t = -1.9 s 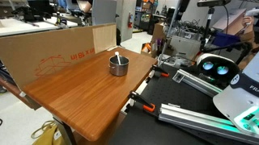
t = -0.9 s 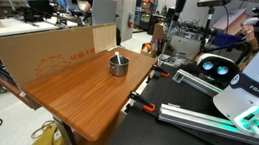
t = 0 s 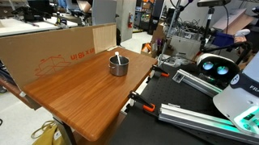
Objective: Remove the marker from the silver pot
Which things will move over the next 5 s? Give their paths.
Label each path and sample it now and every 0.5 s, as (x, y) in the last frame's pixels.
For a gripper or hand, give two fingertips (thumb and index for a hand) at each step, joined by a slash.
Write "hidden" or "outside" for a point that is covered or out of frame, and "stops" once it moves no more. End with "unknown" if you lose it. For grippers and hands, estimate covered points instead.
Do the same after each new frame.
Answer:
black and white marker: (119, 62) (119, 62) (119, 62) (119, 62) (119, 62) (119, 62) (119, 62) (120, 61) (120, 59) (119, 54) (117, 53)
operator's hand: (241, 37)/(236, 37) (237, 42)/(231, 41) (236, 46)/(231, 46) (236, 51)/(230, 51) (235, 55)/(230, 55) (234, 56)/(228, 56) (234, 56)/(229, 56) (233, 55)/(228, 55) (232, 50)/(226, 50) (230, 44)/(225, 44) (230, 47)/(224, 48)
gripper: (155, 26)/(154, 30) (142, 32)/(140, 36) (132, 39)/(127, 44) (127, 45)/(121, 50) (125, 49)/(116, 54) (122, 52)/(113, 57) (120, 54)/(115, 58) (118, 54)/(116, 56) (116, 52)/(114, 54) (113, 43)/(111, 45) (111, 28)/(109, 29)

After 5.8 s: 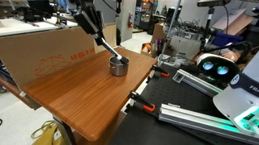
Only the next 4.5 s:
black and white marker: (113, 52) (110, 58) (107, 65) (104, 69) (101, 68) (100, 69) (100, 73) stops
operator's hand: (228, 52)/(223, 54) outside outside outside outside outside outside (234, 57)/(229, 59) (231, 55)/(226, 57) (229, 54)/(224, 56)
gripper: (104, 42)/(102, 44) (101, 57)/(100, 59) (97, 62)/(96, 66) (93, 63)/(92, 67) (90, 63)/(89, 67) (90, 63)/(90, 68) (91, 55)/(90, 70) (87, 53)/(86, 69) (71, 39)/(69, 56) (67, 27)/(63, 45)

